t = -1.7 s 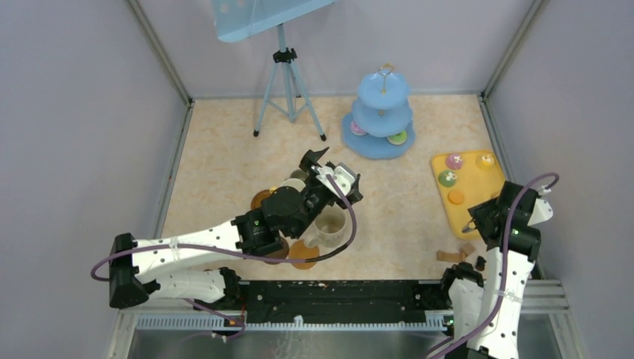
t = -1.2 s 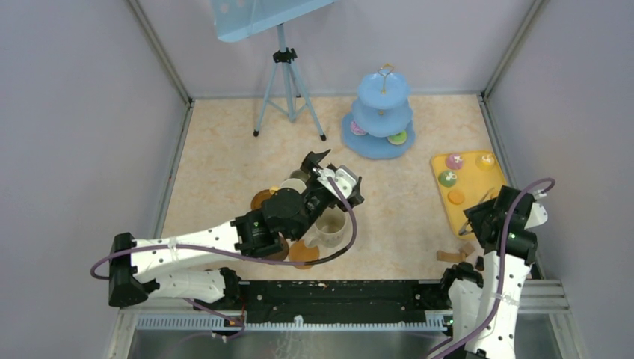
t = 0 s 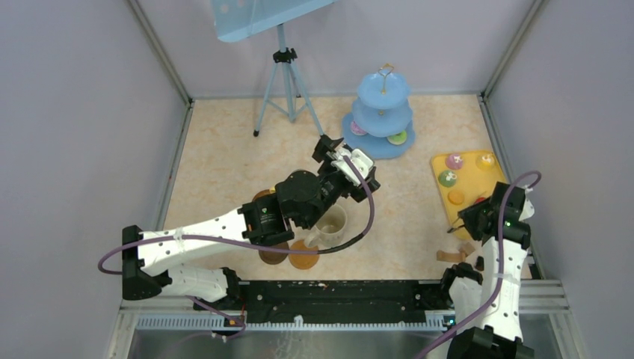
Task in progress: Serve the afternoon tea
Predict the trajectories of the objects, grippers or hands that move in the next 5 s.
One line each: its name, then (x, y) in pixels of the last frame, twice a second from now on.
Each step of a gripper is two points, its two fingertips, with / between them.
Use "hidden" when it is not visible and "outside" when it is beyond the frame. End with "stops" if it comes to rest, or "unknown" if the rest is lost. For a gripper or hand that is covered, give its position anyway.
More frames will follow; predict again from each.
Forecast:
red tart: (481, 202) (472, 185) (468, 178) (450, 172) (417, 160) (384, 149) (374, 144) stops
metal tongs: (469, 215) (464, 197) (462, 189) (446, 184) (418, 174) (390, 164) (380, 156) (386, 156) (374, 173) (369, 174) (366, 173)
robot's left gripper: (345, 140)/(374, 166) (343, 145)/(371, 171) (340, 144)/(369, 170) (335, 146)/(364, 172) stops
robot's right gripper: (462, 215)/(467, 225) (462, 201)/(467, 209) (462, 189)/(468, 196) (466, 182)/(473, 188) (406, 170)/(412, 173) (382, 167)/(388, 170) (377, 159)/(387, 163) (381, 159)/(392, 164) (384, 160)/(393, 164) (363, 174)/(385, 181) (357, 187)/(382, 187)

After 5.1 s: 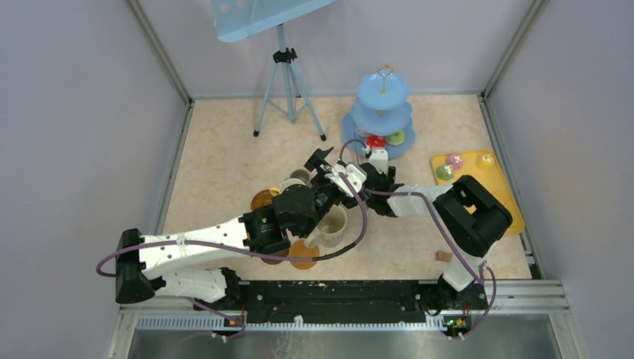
metal tongs: (366, 173) (366, 173) (367, 172) (392, 174) (422, 178) (447, 181) stops
robot's right gripper: (358, 184)/(382, 184) (360, 176)/(377, 177) (367, 177)/(381, 178) (382, 188)/(395, 189) (425, 188)/(439, 193) (440, 185)/(455, 193) (443, 186)/(458, 194) (442, 182)/(454, 188) (445, 183)/(457, 189) stops

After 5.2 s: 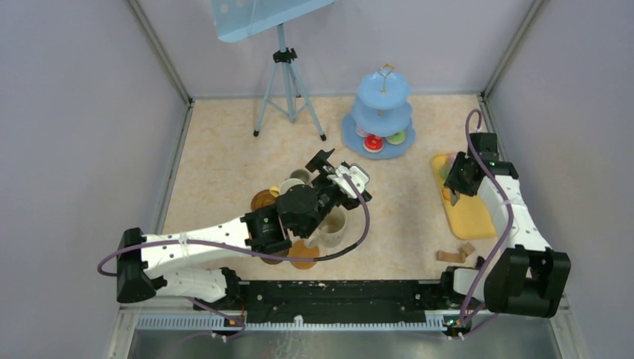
green cupcake: (446, 172) (437, 162) (409, 130) (401, 113) (402, 110) (397, 109) (392, 108) stops
metal tongs: (453, 181) (448, 174) (426, 144) (416, 128) (413, 122) (410, 120) (410, 121) (427, 138) (445, 155) (456, 169) (455, 170)
robot's left gripper: (335, 150)/(362, 176) (332, 145)/(360, 169) (310, 111)/(344, 126) (308, 135)/(338, 150) (307, 134)/(337, 150) (308, 134)/(338, 149) (309, 134)/(339, 150) (310, 135)/(340, 150) (311, 136)/(341, 152) (311, 138)/(341, 154) (313, 139)/(343, 156)
robot's right gripper: (448, 186)/(456, 189) (442, 179)/(451, 182) (415, 141)/(423, 143) (407, 132)/(414, 134) (406, 122)/(413, 124) (401, 121)/(410, 123) (400, 122)/(411, 125) (411, 127)/(420, 130) (442, 157)/(453, 160) (450, 173)/(466, 179) (447, 179)/(462, 184)

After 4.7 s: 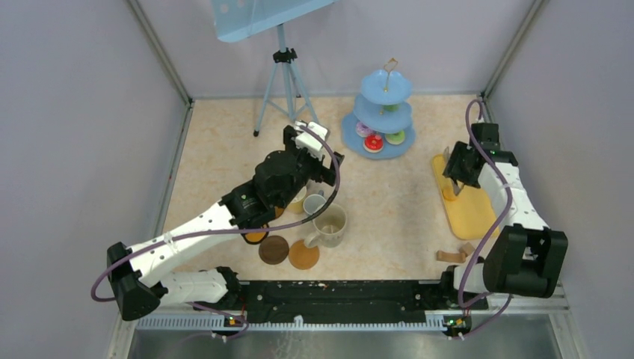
pink cupcake: (454, 161) (455, 159) (456, 157) (431, 135) (407, 115) (397, 114) (392, 117) stops
metal tongs: (454, 171) (455, 170) (456, 170) (437, 152) (416, 136) (411, 133) (435, 148) (482, 173) (482, 171) (479, 170) (475, 170)
robot's left gripper: (313, 139)/(343, 155) (313, 139)/(343, 156) (316, 141)/(346, 159) (317, 143)/(347, 162) (316, 142)/(346, 161) (315, 142)/(345, 162) (315, 142)/(345, 161) (318, 144)/(348, 164) (317, 143)/(346, 163) (318, 143)/(347, 163) (323, 147)/(351, 168)
robot's right gripper: (448, 176)/(464, 182) (448, 179)/(462, 184) (453, 178)/(459, 180) (429, 151)/(435, 153) (411, 142)/(417, 143) (400, 137)/(414, 138) (421, 148)/(438, 150) (476, 172)/(491, 181) (473, 175)/(488, 184) (470, 172)/(478, 176) (469, 175)/(476, 179)

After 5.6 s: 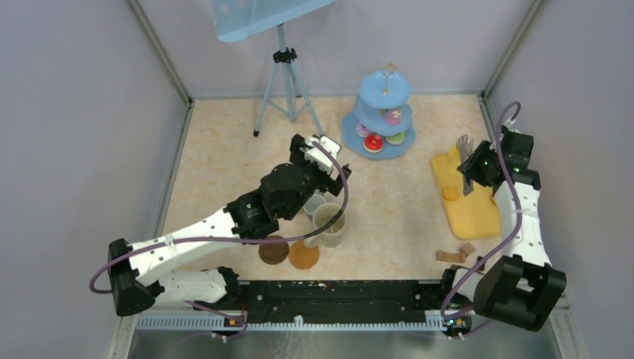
yellow cupcake: (457, 152) (393, 142) (381, 133) (373, 124) (371, 118) stops
metal tongs: (467, 164) (417, 155) (405, 145) (397, 137) (393, 132) (393, 129) (398, 133) (412, 152) (433, 168) (453, 184) (458, 190)
robot's right gripper: (460, 168)/(466, 172) (413, 160)/(417, 162) (401, 154)/(405, 155) (390, 142)/(392, 144) (388, 131)/(391, 133) (387, 131)/(390, 134) (392, 134)/(396, 138) (406, 157)/(412, 161) (443, 197)/(451, 201) (452, 205)/(461, 210) (449, 196)/(461, 202)

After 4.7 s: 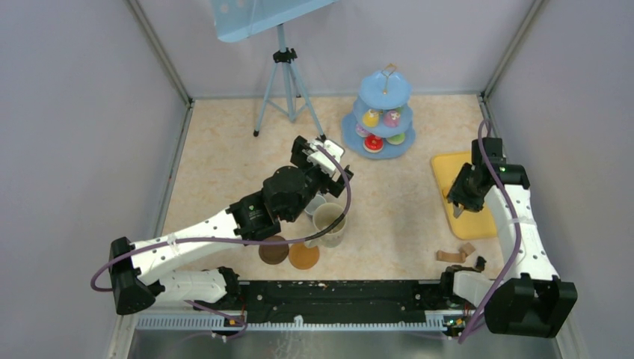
round orange biscuit: (450, 193) hidden hidden hidden hidden (445, 125) (422, 80) (408, 75) (394, 80) stops
metal tongs: (462, 191) (457, 191) (454, 194) (453, 197) (457, 193) (449, 147) (428, 107) (414, 100) (408, 99) (427, 96) (465, 168)
robot's right gripper: (452, 201)/(462, 206) (448, 194)/(461, 201) (447, 201)/(460, 207) (445, 205)/(458, 211) (451, 206)/(459, 210) (448, 154)/(456, 158) (414, 109)/(421, 112) (409, 104)/(416, 108) (401, 105)/(411, 109) (414, 103)/(426, 108) (465, 164)/(481, 170)

